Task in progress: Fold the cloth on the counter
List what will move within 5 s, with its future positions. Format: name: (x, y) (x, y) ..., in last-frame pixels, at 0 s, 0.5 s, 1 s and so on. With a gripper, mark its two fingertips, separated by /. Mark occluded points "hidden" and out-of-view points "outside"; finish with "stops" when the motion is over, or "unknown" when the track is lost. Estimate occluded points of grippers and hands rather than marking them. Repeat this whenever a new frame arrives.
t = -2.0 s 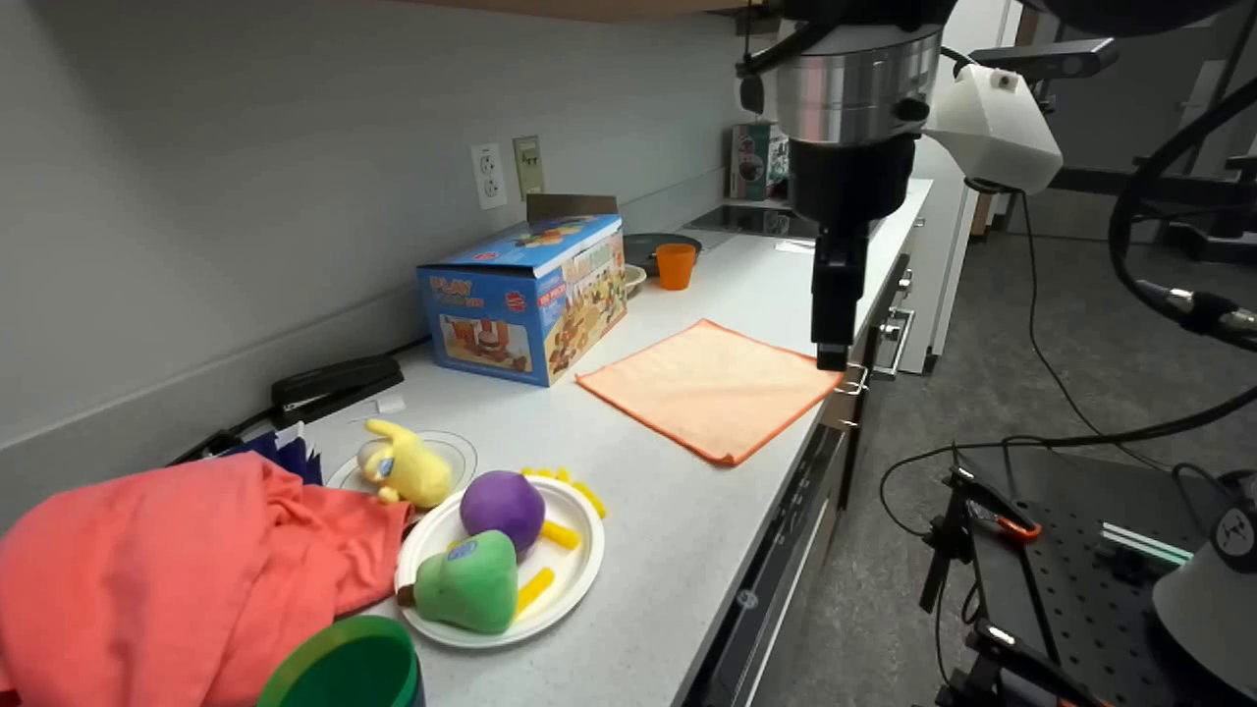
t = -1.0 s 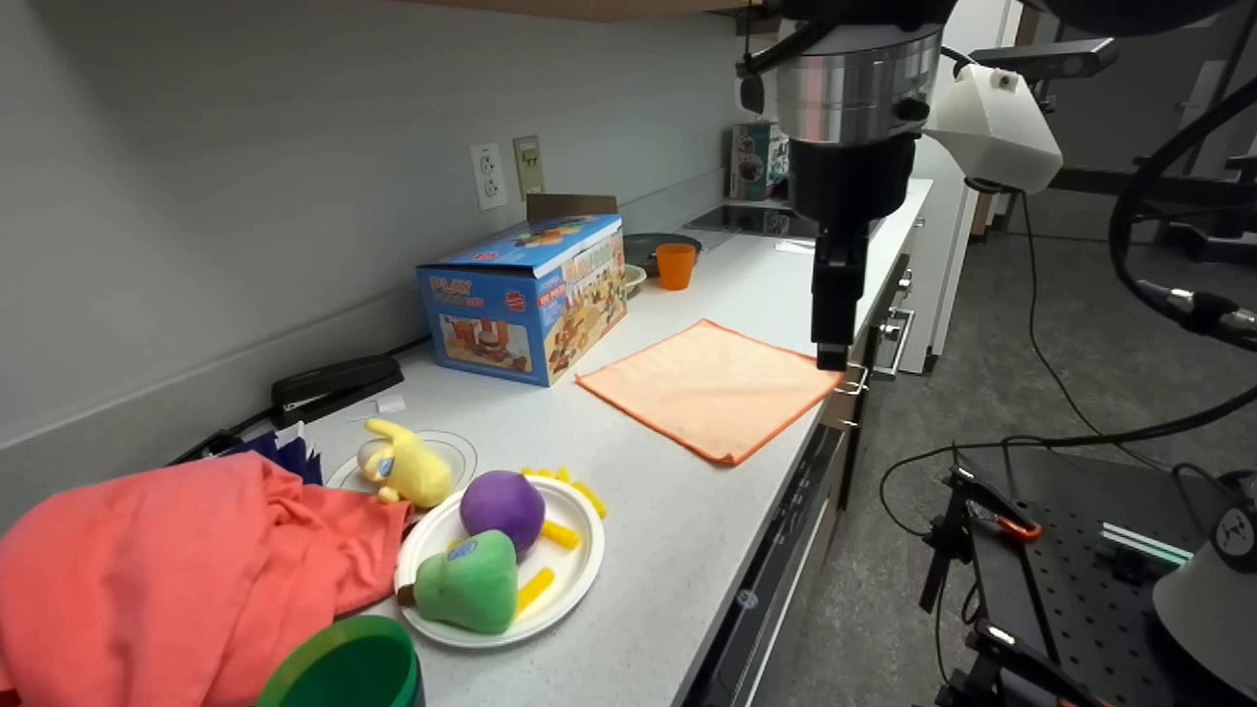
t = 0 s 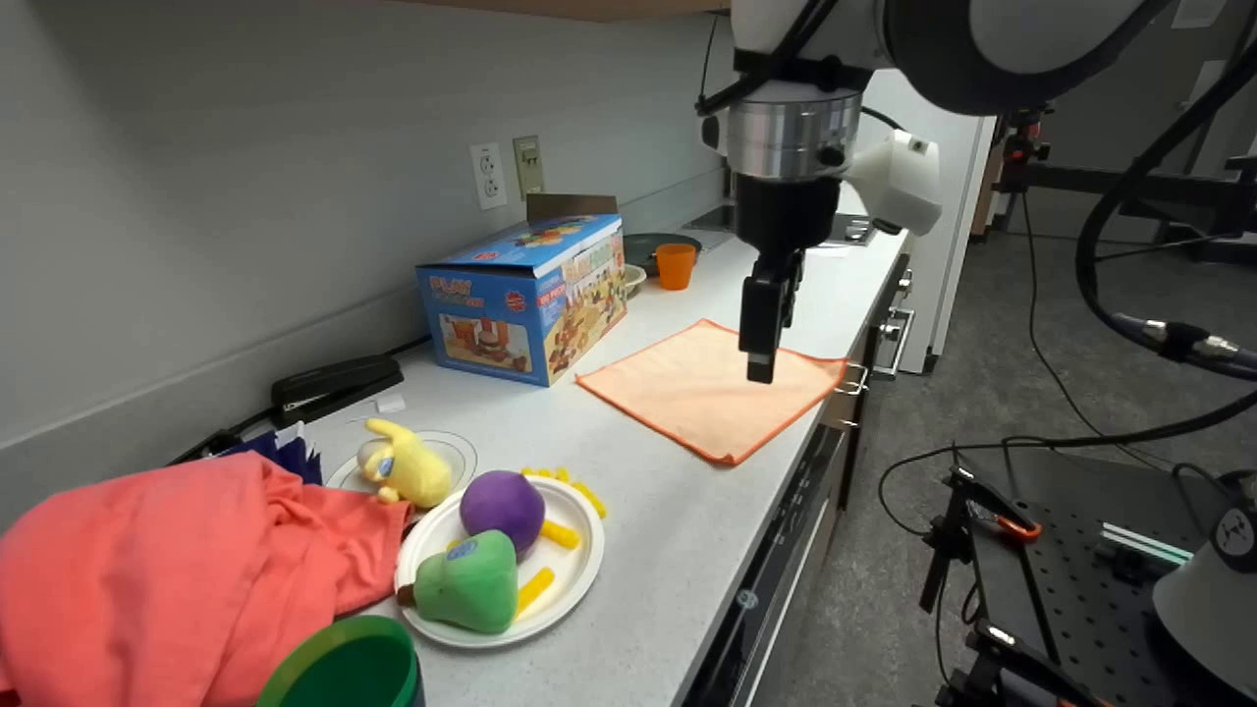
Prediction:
gripper: (776, 323)/(758, 374) (727, 368)/(704, 418) (724, 372)/(700, 422) (744, 412)/(724, 466) (737, 437)/(718, 486) (726, 458)/(716, 484) (716, 469)/(716, 470) (709, 462)/(709, 463) (733, 400)/(732, 401) (754, 355)/(753, 356) (766, 333)/(765, 334)

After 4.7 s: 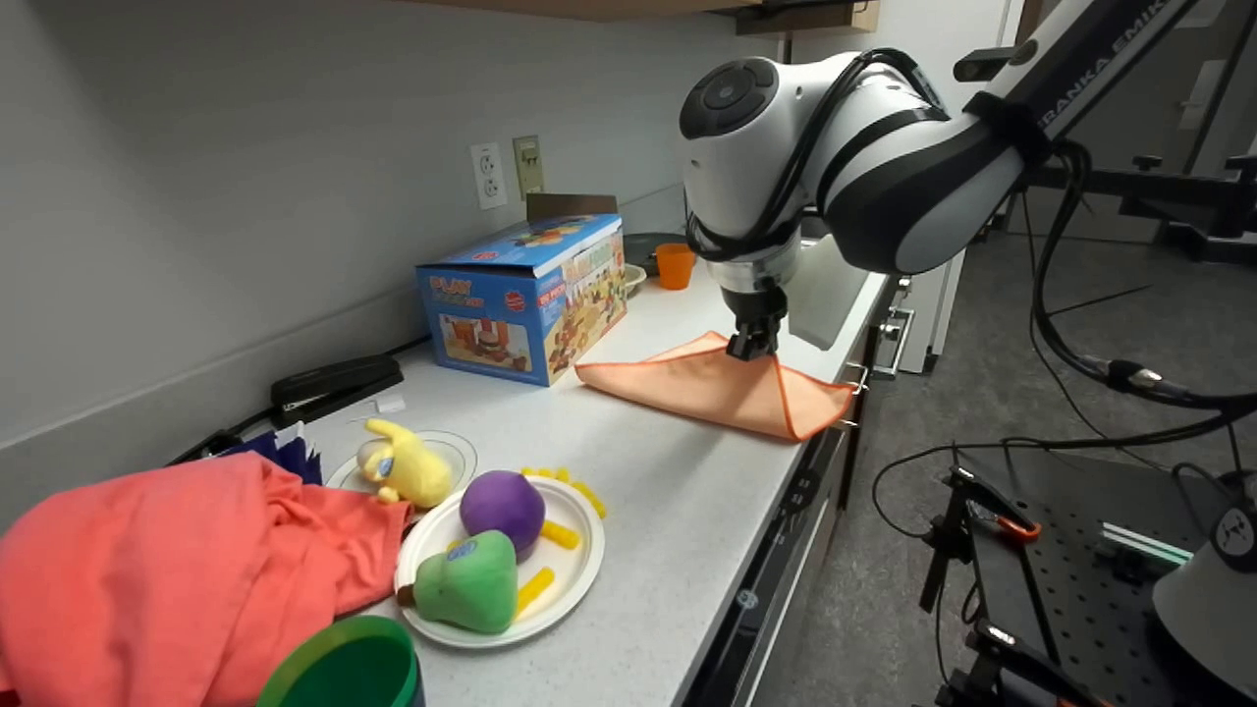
gripper: (764, 346)/(763, 347) (765, 332)/(764, 334) (765, 332)/(764, 334) (763, 319)/(762, 321) (742, 300)/(741, 301) (719, 311)/(718, 312) (713, 307)/(710, 311) (729, 281)/(707, 314) (746, 270)/(716, 318) (765, 295)/(739, 340) (784, 314)/(760, 360)

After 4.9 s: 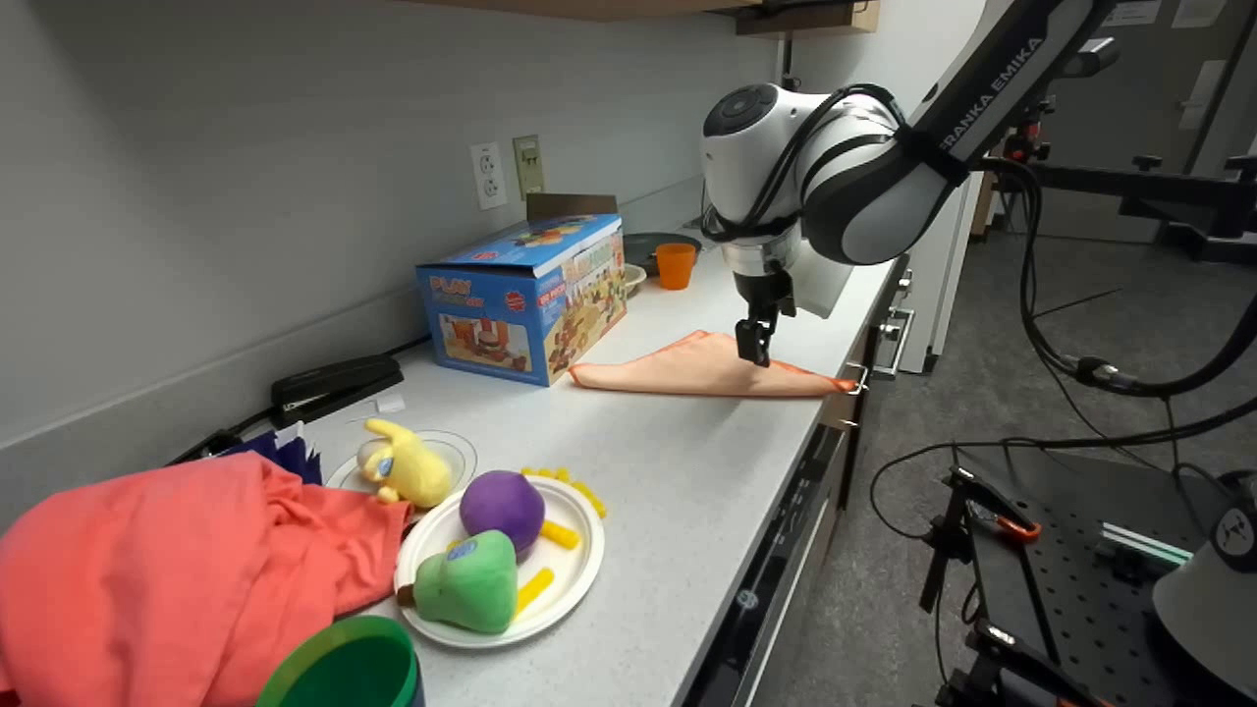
orange cloth: (707, 369) (707, 369) (707, 369) (709, 369) (711, 369) (716, 369) (727, 367) (719, 362) (700, 363) (686, 368) (676, 375)
gripper: (784, 314)/(760, 360) (782, 314)/(761, 361) (801, 329)/(786, 373) (819, 354)/(808, 394) (826, 371)/(820, 394) (823, 387)/(822, 390) (841, 349)/(841, 351) (800, 302)/(799, 304) (731, 293)/(731, 294) (685, 317)/(685, 318) (654, 339)/(654, 348)

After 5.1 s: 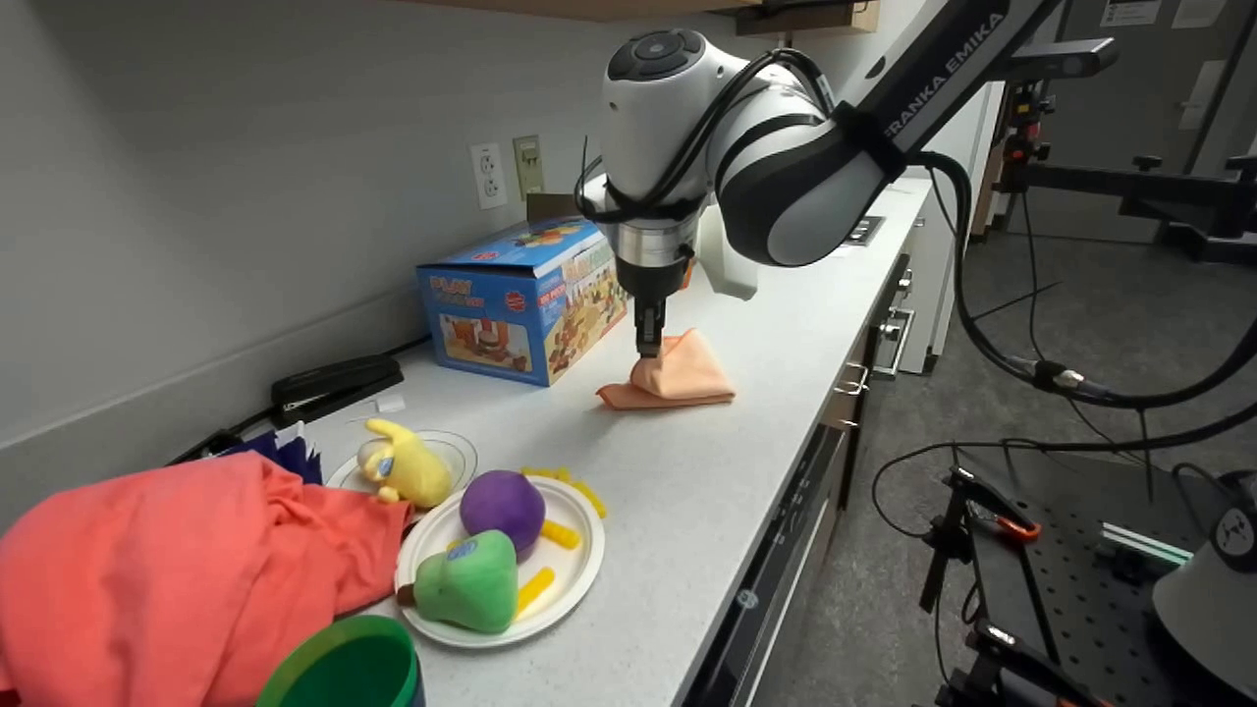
gripper: (647, 333)/(646, 352) (637, 307)/(629, 356) (669, 282)/(649, 330) (672, 284)/(652, 332) (691, 294)/(667, 336) (703, 288)/(674, 324) (704, 296)/(674, 330) (711, 304)/(683, 337) (702, 330)/(688, 345) (696, 338)/(695, 338) (696, 303)/(695, 304)

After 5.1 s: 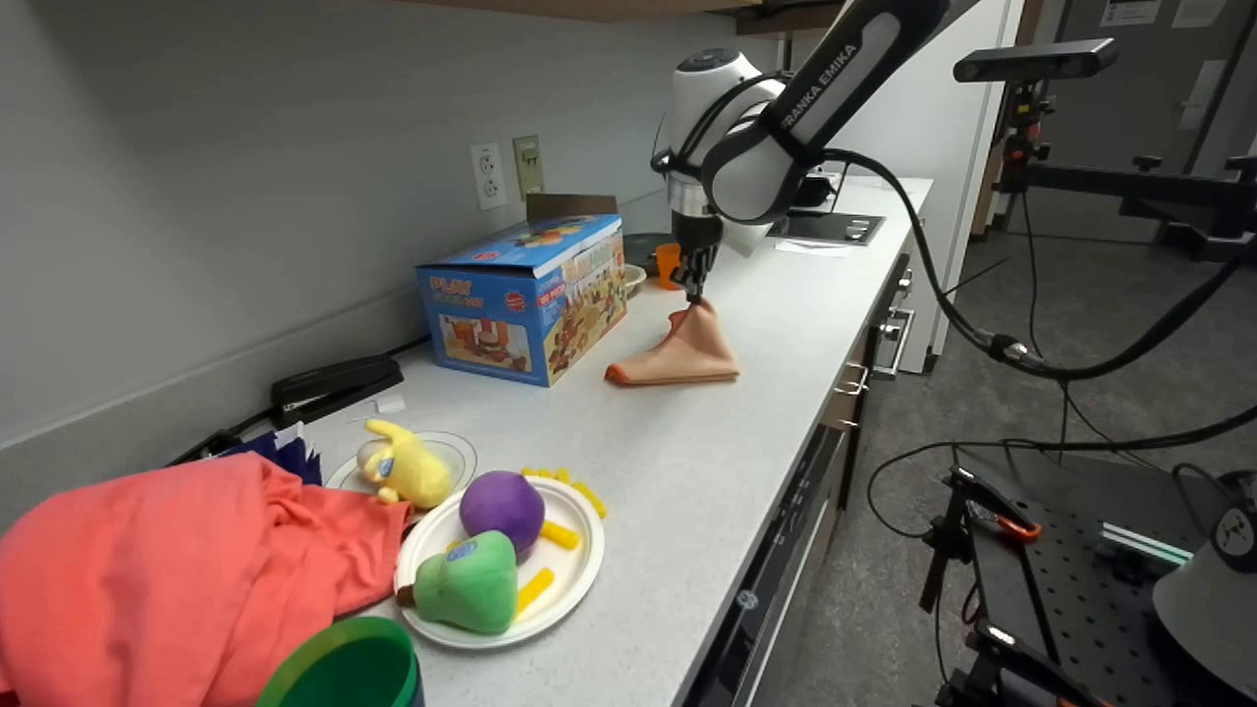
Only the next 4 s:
orange cloth: (682, 352) (672, 344) (658, 353) (651, 363) (649, 370) stops
gripper: (693, 298)/(693, 299) (665, 279)/(665, 280) (636, 293)/(636, 294) (619, 334)/(619, 335) (623, 353)/(625, 377) (631, 326)/(635, 366) (648, 286)/(648, 324) (667, 273)/(665, 310) (667, 276)/(666, 314)

